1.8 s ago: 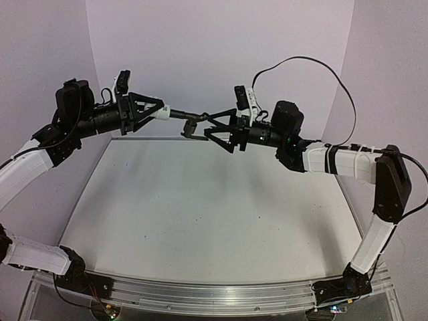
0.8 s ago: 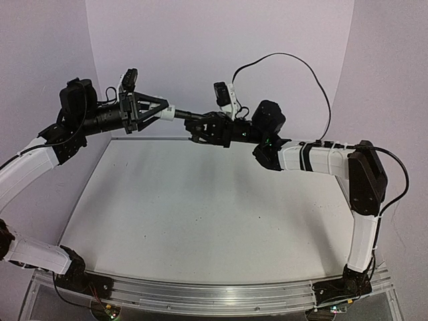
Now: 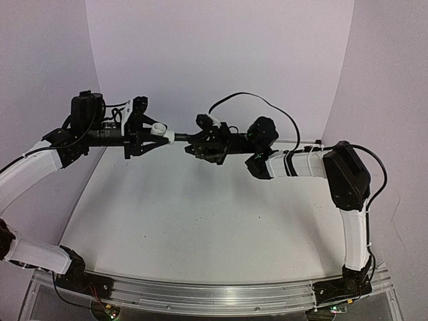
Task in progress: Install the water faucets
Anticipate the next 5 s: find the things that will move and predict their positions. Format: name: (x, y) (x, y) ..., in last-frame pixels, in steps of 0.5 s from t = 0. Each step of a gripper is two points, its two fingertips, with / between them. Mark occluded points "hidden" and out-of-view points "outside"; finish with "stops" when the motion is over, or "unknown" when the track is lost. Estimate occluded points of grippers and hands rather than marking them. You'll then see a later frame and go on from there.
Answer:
dark metal faucet: (194, 143) (186, 151) (177, 159) (175, 150) (174, 142) (177, 147) (184, 164) (193, 176) (186, 162) (175, 144) (176, 149)
white plastic elbow fitting: (162, 133) (157, 136) (153, 139) (149, 131) (145, 124) (149, 129) (158, 140) (167, 152) (164, 141) (155, 125) (156, 128)
left gripper: (169, 140)/(167, 127) (165, 140)/(163, 131) (160, 140)/(158, 136) (156, 129)/(153, 126) (152, 119)/(148, 117) (157, 124)/(153, 122) (164, 142)/(161, 135) (170, 156)/(167, 144) (169, 140)/(165, 133) (162, 120)/(159, 118) (163, 122)/(159, 121)
right gripper: (185, 148)/(187, 139) (206, 150)/(206, 141) (227, 152)/(225, 144) (194, 152)/(201, 143) (164, 151)/(179, 142) (166, 152)/(175, 146) (179, 166)/(181, 158) (200, 167)/(199, 157) (201, 158)/(205, 151) (189, 158)/(195, 157) (176, 154)/(182, 152)

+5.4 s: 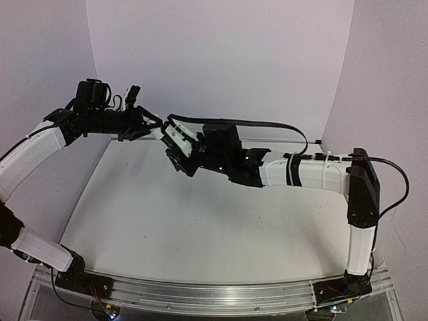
dark metal faucet: (177, 153) (190, 170) (181, 160) (182, 153) (182, 150) (182, 153) (181, 162) (180, 166) (180, 163) (179, 161) (178, 164)
white plastic elbow fitting: (156, 130) (163, 147) (156, 136) (154, 132) (154, 131) (154, 135) (154, 141) stops
left gripper: (163, 124)/(159, 123) (166, 148)/(164, 141) (162, 133)/(159, 130) (160, 126)/(157, 126) (159, 124)/(156, 125) (159, 128)/(157, 128) (160, 136)/(157, 133) (160, 139)/(158, 136) (159, 136)/(157, 135) (159, 134)/(156, 134) (157, 138)/(154, 136)
right gripper: (167, 151)/(173, 148) (185, 166)/(188, 160) (196, 160)/(202, 150) (165, 171)/(179, 162) (163, 171)/(175, 158) (172, 161)/(181, 149) (185, 145)/(190, 138) (189, 140)/(193, 135) (181, 151)/(187, 146) (173, 163)/(180, 156) (171, 170)/(177, 164)

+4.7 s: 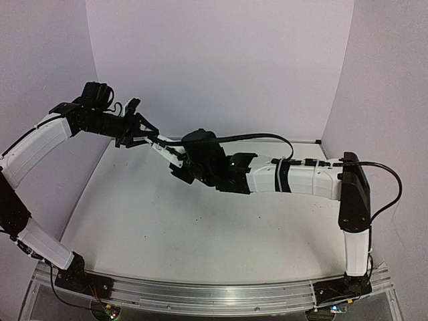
dark metal faucet: (179, 160) (177, 168) (175, 176) (170, 170) (165, 162) (165, 164) (162, 169) (168, 166) (166, 158) (165, 151) (166, 149)
white plastic elbow fitting: (154, 139) (152, 146) (149, 153) (147, 147) (145, 139) (148, 139) (151, 140) (151, 135) (148, 130) (145, 125) (145, 127)
left gripper: (159, 132)/(156, 133) (156, 143)/(153, 139) (152, 153)/(150, 144) (152, 145)/(149, 140) (152, 134)/(149, 133) (155, 134)/(151, 133) (157, 136)/(154, 132) (157, 132)/(153, 128) (154, 125)/(150, 123) (152, 119)/(148, 119) (150, 121)/(147, 121)
right gripper: (170, 167)/(178, 160) (173, 172)/(175, 166) (175, 176)/(173, 172) (166, 169)/(168, 166) (154, 160)/(162, 159) (153, 162)/(160, 159) (155, 165)/(160, 160) (170, 157)/(171, 153) (160, 159)/(165, 154) (151, 161)/(160, 154) (158, 162)/(163, 154)

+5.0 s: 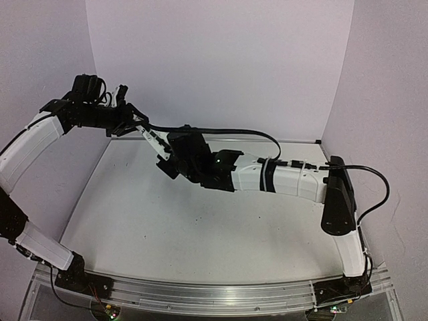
dark metal faucet: (166, 148) (173, 161) (177, 159) (173, 161) (169, 160) (170, 158) (169, 164) (167, 166) (166, 164) (167, 162) (168, 160)
white plastic elbow fitting: (144, 126) (153, 140) (153, 141) (154, 138) (152, 137) (152, 134) (154, 136) (152, 136) (150, 136) stops
left gripper: (150, 120)/(146, 120) (158, 137)/(155, 133) (157, 139)/(155, 134) (160, 133)/(157, 131) (159, 131)/(156, 130) (160, 127)/(156, 127) (159, 131)/(156, 128) (158, 132)/(154, 129) stops
right gripper: (156, 162)/(162, 153) (175, 164)/(174, 158) (180, 155)/(178, 148) (178, 158)/(184, 156) (165, 162)/(171, 156) (159, 161)/(167, 156) (159, 165)/(165, 160) (176, 155)/(181, 149) (189, 147)/(193, 141) (176, 158)/(179, 151) (163, 169)/(166, 161)

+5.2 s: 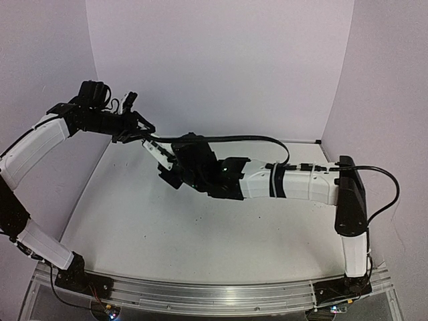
dark metal faucet: (169, 159) (170, 159) (172, 158) (172, 156) (172, 156) (171, 156) (169, 161) (172, 154) (174, 146) (174, 153) (178, 162)
left gripper: (155, 130)/(152, 130) (157, 130)/(153, 129) (158, 130)/(155, 129) (160, 128)/(156, 128) (160, 127)/(156, 127) (158, 124)/(155, 121) (157, 129)/(154, 127) (156, 125)/(153, 125) (155, 121)/(152, 122) (155, 129)/(152, 129) (157, 139)/(155, 134)
right gripper: (158, 173)/(161, 165) (161, 167)/(166, 160) (163, 162)/(171, 155) (159, 160)/(171, 151) (163, 157)/(169, 153) (166, 154)/(171, 149) (175, 144)/(182, 140) (147, 184)/(160, 173) (151, 174)/(164, 162) (167, 166)/(171, 157) (193, 135)/(198, 128)

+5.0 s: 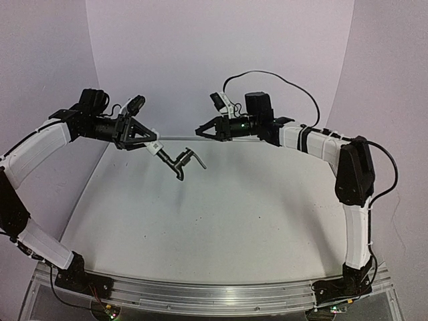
dark metal faucet: (179, 162) (176, 160) (174, 159) (174, 159) (170, 162) (179, 172) (188, 189) (198, 215) (196, 233) (194, 245) (193, 250)
white plastic elbow fitting: (152, 142) (152, 140) (152, 138) (151, 138) (150, 138) (160, 148) (170, 167) (182, 200) (176, 220) (171, 233) (170, 236)
left gripper: (157, 139)/(155, 134) (157, 135)/(154, 133) (157, 132)/(154, 132) (156, 131)/(153, 131) (155, 135)/(152, 132) (153, 136)/(152, 133) (147, 138)/(146, 134) (136, 139)/(135, 136) (137, 140)/(135, 137) (131, 134)/(130, 130) (113, 116)/(111, 112)
right gripper: (195, 133)/(199, 127) (168, 155)/(176, 148) (151, 169)/(161, 162) (158, 166)/(168, 159) (156, 161)/(163, 156) (166, 169)/(172, 164) (177, 186)/(182, 180) (187, 212)/(191, 206) (184, 231)/(188, 224) (192, 226)/(197, 218) (220, 185)/(226, 178)

